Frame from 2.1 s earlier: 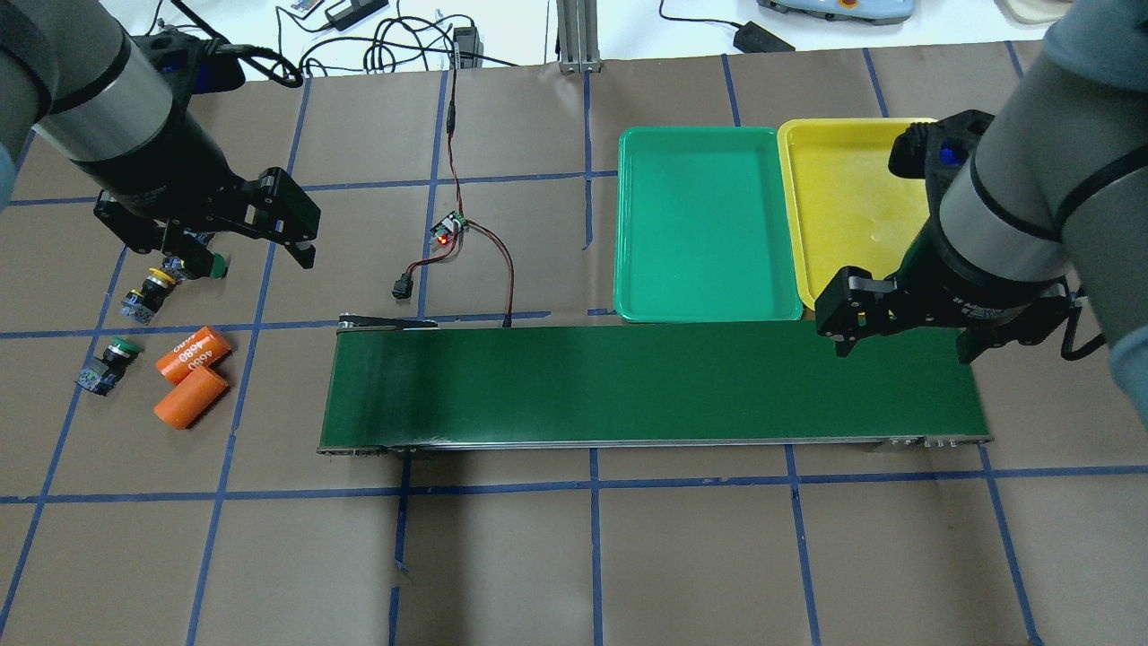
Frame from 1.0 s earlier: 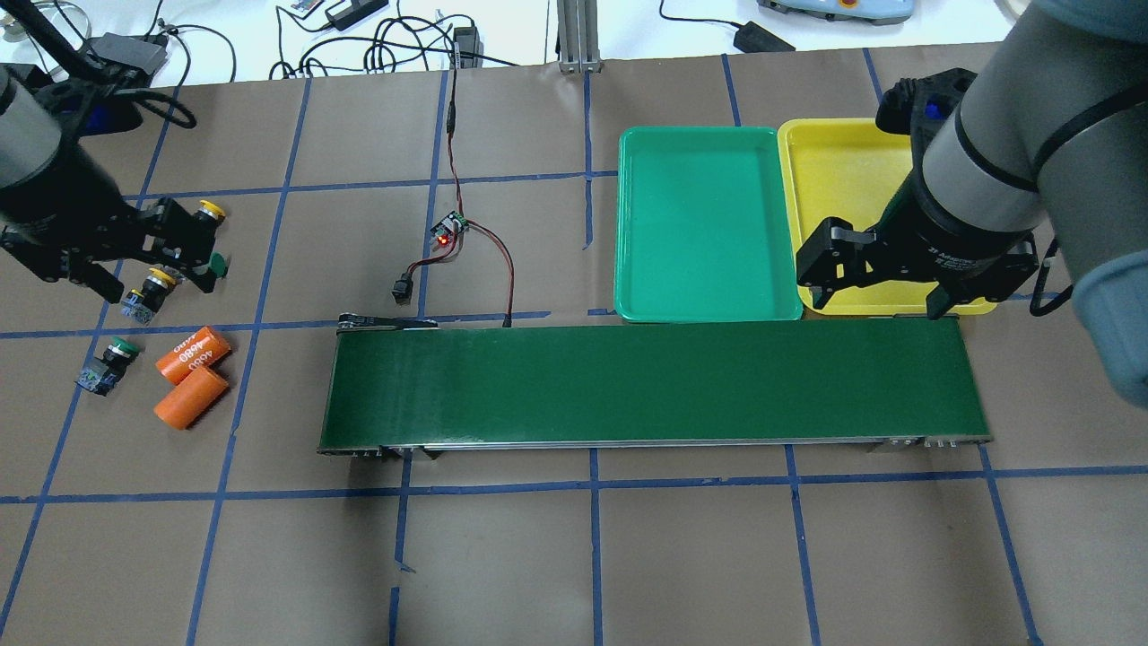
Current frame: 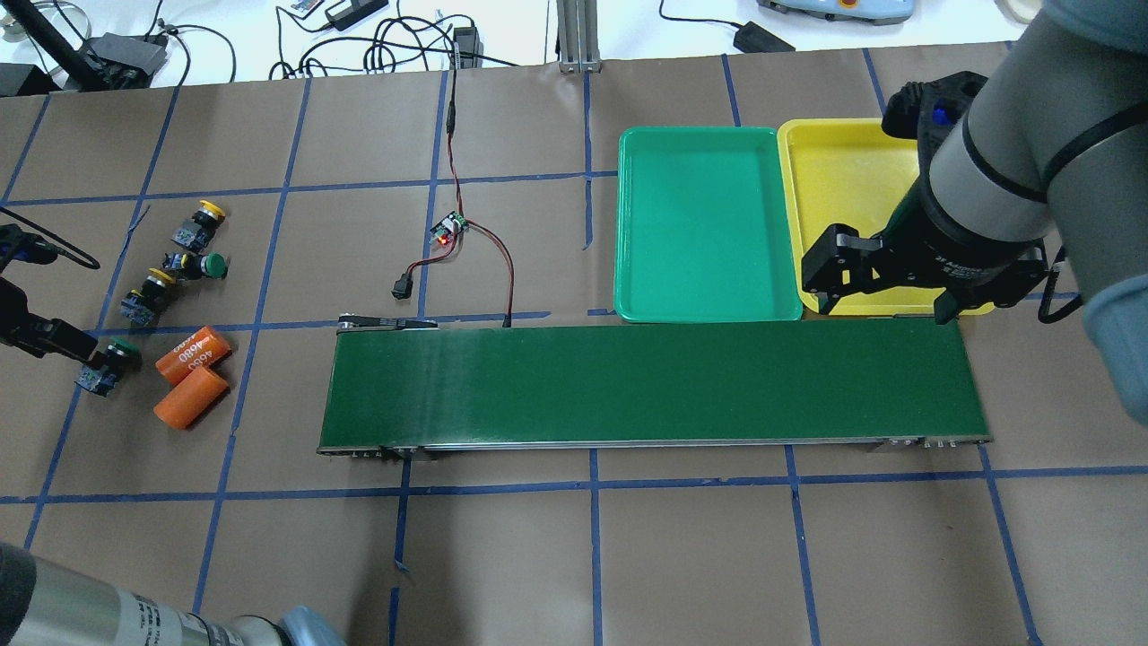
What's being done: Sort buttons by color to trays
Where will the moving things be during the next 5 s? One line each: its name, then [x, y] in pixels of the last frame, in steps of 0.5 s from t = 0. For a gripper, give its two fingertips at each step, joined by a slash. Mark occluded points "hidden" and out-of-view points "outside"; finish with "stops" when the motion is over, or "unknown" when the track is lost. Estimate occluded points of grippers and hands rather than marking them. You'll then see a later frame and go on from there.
green push button: [108, 366] [113, 356] [117, 346] [162, 330] [266, 336] [363, 363] [389, 373] [406, 373] [420, 375] [433, 375] [446, 375]
robot's left gripper: [41, 351]/[95, 361] [77, 376]/[123, 389] [95, 368]/[116, 375] [134, 339]/[159, 344] [279, 339]/[308, 337] [350, 375]/[379, 373] [362, 377]/[400, 377] [274, 335]/[339, 336] [142, 362]/[197, 375] [127, 401]/[174, 417] [156, 400]/[200, 415]
robot's right gripper: [824, 304]/[930, 314] [806, 308]/[908, 320] [805, 308]/[907, 319] [804, 319]/[907, 330] [804, 329]/[905, 341] [802, 331]/[903, 343] [801, 344]/[900, 355] [801, 348]/[900, 359] [800, 355]/[900, 366] [800, 370]/[898, 382] [800, 372]/[898, 384]

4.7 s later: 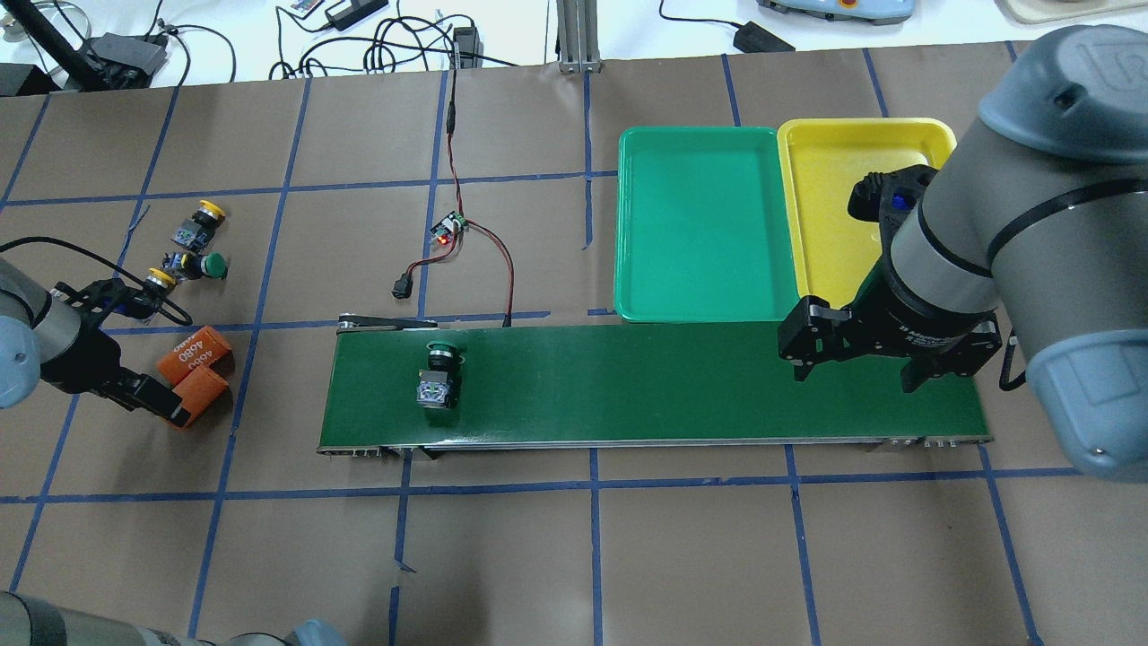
green push button: [438, 375] [451, 374] [464, 373] [478, 372] [492, 371] [504, 371] [518, 371] [531, 371] [545, 370] [559, 370] [573, 370]
plain orange cylinder: [190, 397] [190, 394] [190, 392] [236, 376] [319, 373] [360, 367] [379, 365] [389, 380] [402, 385] [415, 386] [428, 386]
robot's left gripper: [136, 406]/[181, 420] [165, 397]/[207, 412] [175, 396]/[201, 405] [200, 376]/[233, 382] [301, 376]/[340, 373] [348, 384]/[386, 375] [350, 358]/[385, 365] [374, 375]/[398, 400] [368, 367]/[398, 405] [308, 349]/[352, 392] [167, 348]/[212, 377]

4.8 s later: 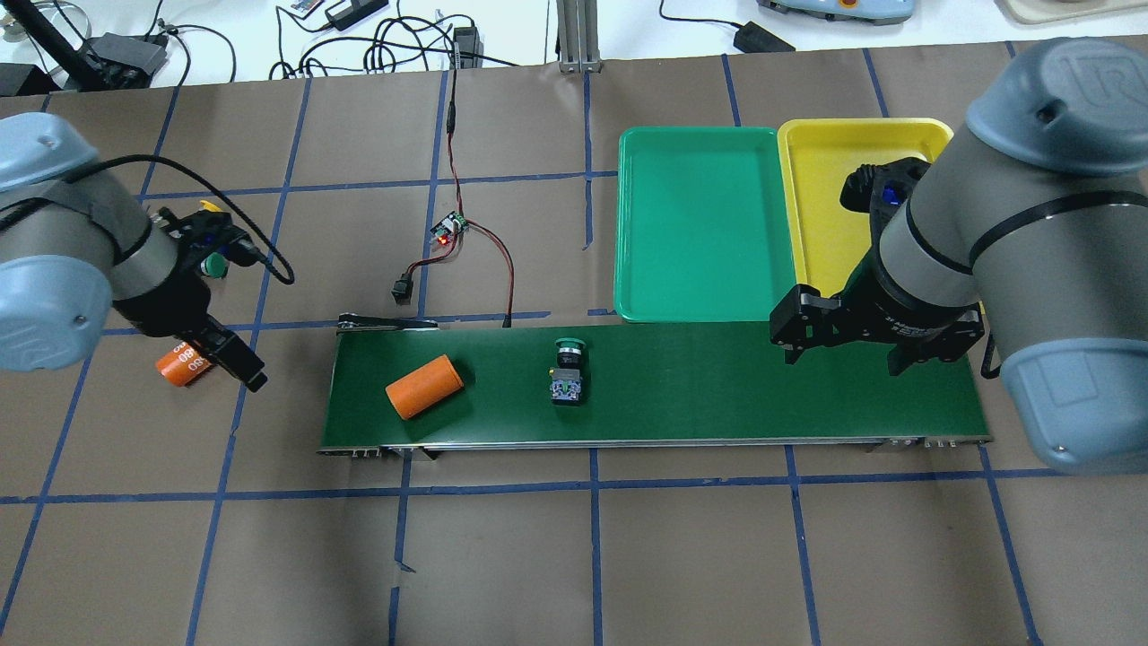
green push button: [569, 370] [582, 370] [595, 370] [608, 370] [622, 369] [636, 368] [652, 368] [666, 368] [680, 368] [694, 369] [708, 370]
plain orange cylinder: [423, 386] [437, 386] [451, 386] [465, 386] [479, 385] [494, 384] [508, 384] [522, 382] [537, 382] [546, 376] [561, 375]
orange cylinder with white print: [192, 355] [192, 355] [192, 355] [199, 354] [246, 344] [298, 344] [365, 386] [389, 392] [400, 384] [415, 382] [429, 382]
robot's left gripper: [211, 353]/[258, 384] [136, 323]/[174, 354] [162, 338]/[197, 367] [180, 351]/[213, 377] [200, 341]/[219, 360] [303, 333]/[316, 363] [363, 383]/[374, 415] [367, 354]/[389, 413] [262, 330]/[293, 376] [147, 327]/[177, 362] [101, 309]/[140, 336]
robot's right gripper: [791, 355]/[885, 366] [793, 355]/[888, 365] [804, 346]/[900, 356] [803, 346]/[899, 355] [804, 352]/[900, 362] [803, 356]/[898, 365] [794, 371]/[885, 379] [750, 345]/[835, 348] [689, 345]/[764, 345] [678, 356]/[751, 357] [679, 368]/[749, 370]

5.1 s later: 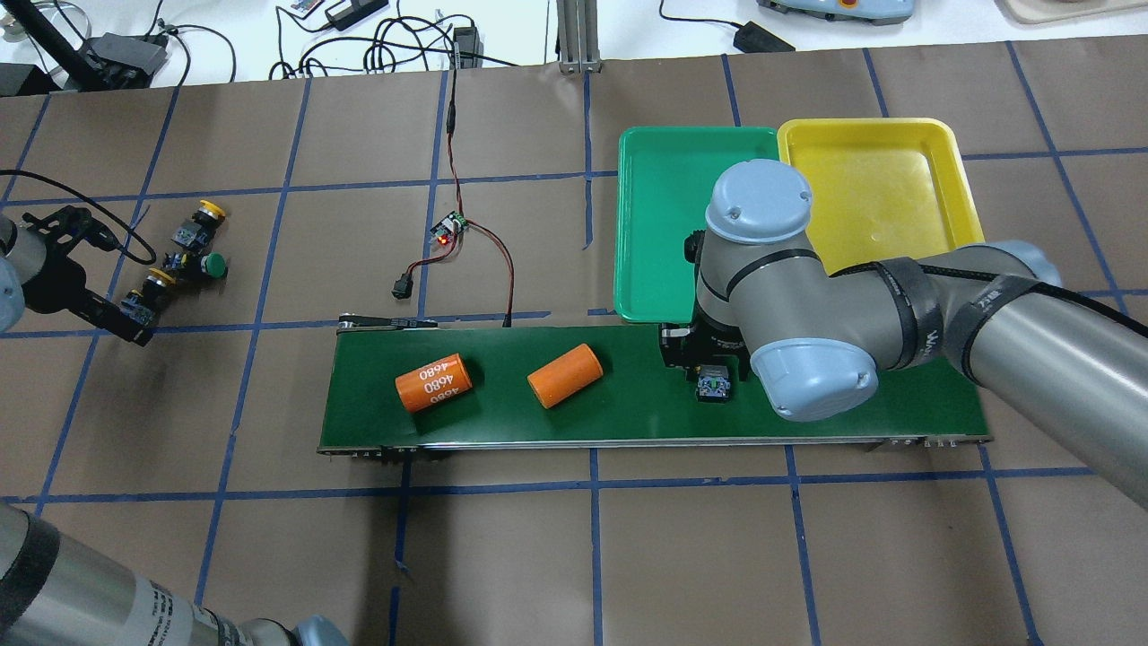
green push button: [712, 370] [710, 339] [703, 268] [695, 221] [674, 239] stops
plain orange cylinder: [565, 375] [579, 375] [593, 374] [608, 373] [622, 373] [635, 372] [648, 371] [660, 371] [673, 371] [686, 371] [700, 371]
orange cylinder with white print: [432, 382] [447, 382] [462, 382] [477, 381] [491, 380] [504, 380] [517, 380] [529, 380] [542, 380] [555, 379] [569, 379]
yellow push button: [149, 294] [150, 293] [154, 285] [205, 283] [304, 309] [357, 338] [391, 366] [406, 364] [418, 364] [429, 364] [443, 364]
robot's left gripper: [102, 314]/[142, 338] [118, 316]/[150, 330] [135, 308]/[151, 314] [186, 313]/[205, 317] [286, 343]/[309, 343] [361, 384]/[384, 384] [351, 387]/[401, 386] [236, 317]/[306, 314] [156, 254]/[218, 253] [156, 247]/[209, 251] [162, 258]/[212, 262]
robot's right gripper: [682, 371]/[747, 372] [697, 364]/[729, 365] [684, 258]/[716, 259] [679, 212]/[710, 214] [668, 212]/[730, 217] [686, 265]/[762, 270] [694, 281]/[772, 286] [693, 285]/[771, 289] [694, 293]/[772, 297] [698, 300]/[777, 305] [698, 303]/[777, 307]

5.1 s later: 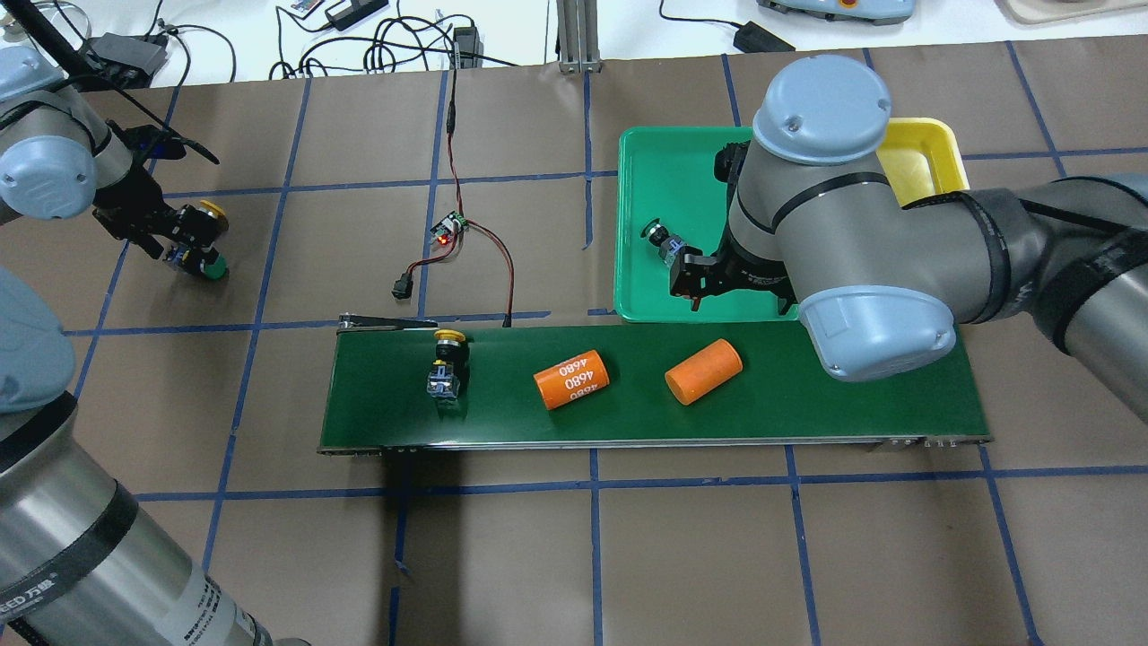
plain orange cylinder: [703, 371] [718, 371] [731, 370] [745, 370] [758, 370] [771, 370] [784, 369] [797, 368] [811, 368] [824, 368] [836, 366]
orange cylinder with white print: [572, 379] [585, 379] [599, 378] [612, 377] [624, 377] [637, 377] [650, 376] [662, 375] [675, 375] [689, 374] [704, 373]
yellow push button: [447, 364] [459, 364] [472, 364] [484, 362] [497, 362] [510, 362] [522, 362] [535, 362] [547, 362] [561, 361] [576, 361]
green push button: [196, 260] [196, 260] [196, 260] [206, 264] [276, 287] [346, 311] [383, 340] [416, 370] [435, 382] [448, 382] [463, 382]
robot's left gripper: [159, 255]/[210, 260] [153, 251]/[205, 256] [163, 257]/[214, 262] [174, 265]/[216, 269] [191, 262]/[237, 262] [309, 312]/[365, 303] [371, 369]/[427, 364] [368, 358]/[436, 355] [247, 262]/[315, 250] [144, 208]/[201, 204] [145, 231]/[194, 232]
robot's right gripper: [697, 303]/[777, 307] [702, 318]/[783, 322] [706, 322]/[788, 326] [710, 316]/[793, 321] [717, 311]/[799, 317] [718, 313]/[800, 319] [721, 313]/[803, 320] [725, 321]/[810, 325] [731, 314]/[816, 320] [709, 307]/[793, 315] [695, 303]/[776, 312]

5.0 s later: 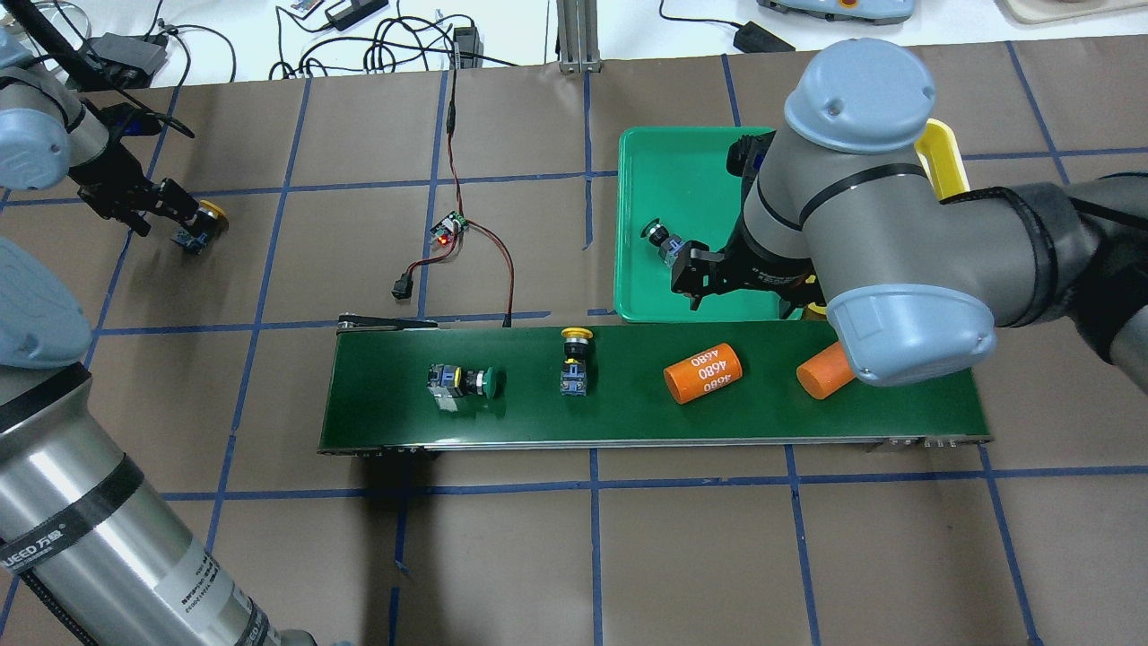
plain orange cylinder: [836, 366] [852, 366] [866, 366] [880, 365] [893, 364] [908, 362] [923, 360] [938, 359] [953, 359] [975, 363] [1019, 372]
orange cylinder with white print: [703, 373] [716, 371] [730, 371] hidden hidden hidden [788, 369] [803, 368] [818, 368] [833, 367] [847, 366]
yellow push button: [576, 361] [589, 361] [603, 361] [616, 361] [630, 361] [658, 326] [713, 277] [817, 227] [865, 205] hidden hidden
green push button: [463, 382] [476, 380] [492, 380] [504, 380] [517, 380] [531, 380] [546, 380] [560, 379] [574, 379] [588, 379] [602, 379]
yellow push button: [199, 224] [203, 231] [221, 252] [300, 299] [365, 349] [387, 372] [404, 379] [419, 380] [434, 380] [448, 380] [461, 380]
robot's left gripper: [144, 231]/[193, 231] [183, 232]/[220, 235] [213, 256]/[234, 259] [274, 301]/[300, 302] [355, 358]/[384, 355] [373, 393]/[412, 386] [343, 332]/[414, 318] [269, 274]/[355, 261] [202, 244]/[297, 234] [181, 218]/[276, 207] [175, 218]/[271, 207]
robot's right gripper: [696, 303]/[777, 312] [634, 306]/[710, 317] [607, 324]/[680, 335] [592, 343]/[663, 354] [602, 357]/[662, 366] [623, 354]/[648, 358] [709, 254]/[735, 259] [836, 178]/[863, 183] [861, 170]/[932, 184] [844, 187]/[932, 206] [720, 257]/[804, 270]

